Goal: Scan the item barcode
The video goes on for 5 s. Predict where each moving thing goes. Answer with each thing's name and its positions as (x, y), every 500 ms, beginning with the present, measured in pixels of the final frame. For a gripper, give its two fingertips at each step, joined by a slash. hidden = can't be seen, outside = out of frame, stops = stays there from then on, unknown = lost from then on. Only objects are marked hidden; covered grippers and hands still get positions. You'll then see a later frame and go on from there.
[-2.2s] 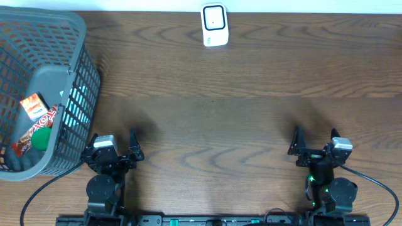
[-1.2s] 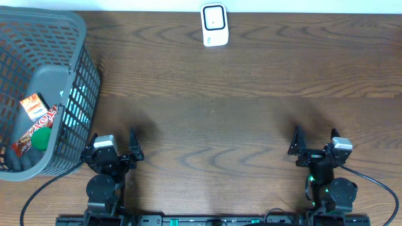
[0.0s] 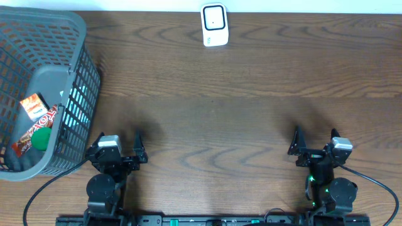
green-lidded jar: (41, 139) (41, 139) (41, 139) (41, 139) (41, 139) (41, 139) (41, 139) hidden hidden hidden (59, 101)
robot's left gripper: (104, 133)/(137, 131) (99, 135)/(134, 133) (111, 131)/(145, 133) (126, 124)/(158, 126) (37, 89)/(74, 64) outside/(13, 103) (20, 152)/(40, 122) (36, 157)/(55, 130) (44, 161)/(62, 136) (46, 158)/(60, 139) outside/(11, 74)

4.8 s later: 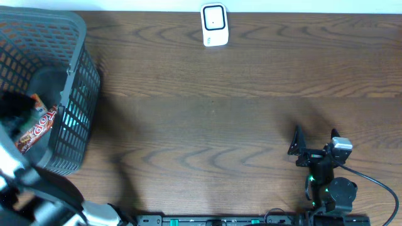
green-lidded jar: (28, 119) (106, 74) (179, 86) (213, 110) (217, 110) stops
light teal packet: (75, 107) hidden (75, 107) (75, 107) (75, 107) hidden (75, 107) (75, 107) (73, 107) (59, 109) (52, 117)
robot's left gripper: (16, 125)/(30, 103) (68, 62)/(88, 44) (175, 89)/(194, 76) (213, 123)/(228, 104) (206, 100)/(231, 80) (44, 76)/(80, 47) (4, 126)/(20, 90) (48, 136)/(62, 108) (65, 130)/(80, 104) (76, 116)/(77, 115) (11, 102)/(12, 101)

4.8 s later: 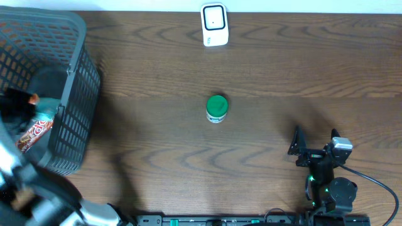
light teal packet: (45, 110) (62, 127) (63, 129) (63, 129) (64, 126) (66, 122) (67, 121) (67, 122) (67, 122) (67, 122) (66, 117)
small orange box: (34, 106) (34, 106) (34, 106) (34, 106) (35, 104) (40, 103) (43, 103) (43, 104) hidden (43, 104) (43, 104)
red candy bar: (34, 135) (35, 132) (35, 132) (35, 132) (38, 127) (44, 126) stops
robot's left gripper: (36, 113)/(37, 112) (9, 93)/(10, 89) (25, 132)/(38, 103) (43, 156)/(59, 131) (55, 146)/(71, 125) (76, 131)/(77, 130) (45, 108)/(46, 107) (13, 91)/(30, 74) (42, 123)/(62, 107) (60, 137)/(79, 123) (75, 138)/(77, 137)

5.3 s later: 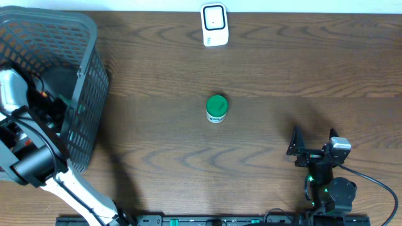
light teal packet: (65, 113) (114, 86) (167, 58) (254, 84) (259, 94) (264, 104) stops
robot's left gripper: (70, 132)/(71, 131) (45, 90)/(46, 89) (154, 67)/(156, 67) (248, 100)/(250, 100) (241, 107)/(260, 119) (219, 51)/(253, 70) (16, 82)/(59, 58) (3, 128)/(25, 96) (12, 117)/(32, 89) (26, 119)/(45, 94) (36, 119)/(53, 95)

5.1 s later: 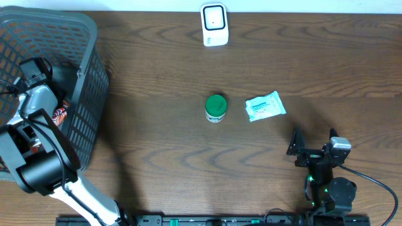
small orange box: hidden hidden hidden (141, 82) (186, 110) (192, 116) stops
robot's left gripper: (39, 115)/(52, 98) (40, 113)/(49, 105) (20, 80)/(32, 69) (156, 88)/(169, 87) (176, 116)/(201, 112) (115, 70)/(147, 56) (28, 114)/(50, 82) (45, 134)/(52, 101) (57, 142)/(55, 114) (54, 137)/(53, 119) (49, 129)/(49, 128)

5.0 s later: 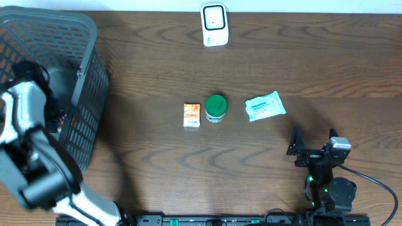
red candy bar: (46, 127) (32, 81) (147, 94) (172, 104) (170, 109) (169, 110) (170, 112) (167, 116) (164, 119) (162, 120) (161, 121)
robot's left gripper: (49, 129)/(49, 128) (21, 76)/(21, 75) (163, 98)/(164, 98) (176, 109)/(177, 109) (154, 102)/(176, 103) (162, 99)/(163, 99) (169, 116)/(170, 116) (158, 116)/(159, 116) (170, 111)/(171, 111) (168, 129)/(169, 129) (163, 128)/(164, 128)

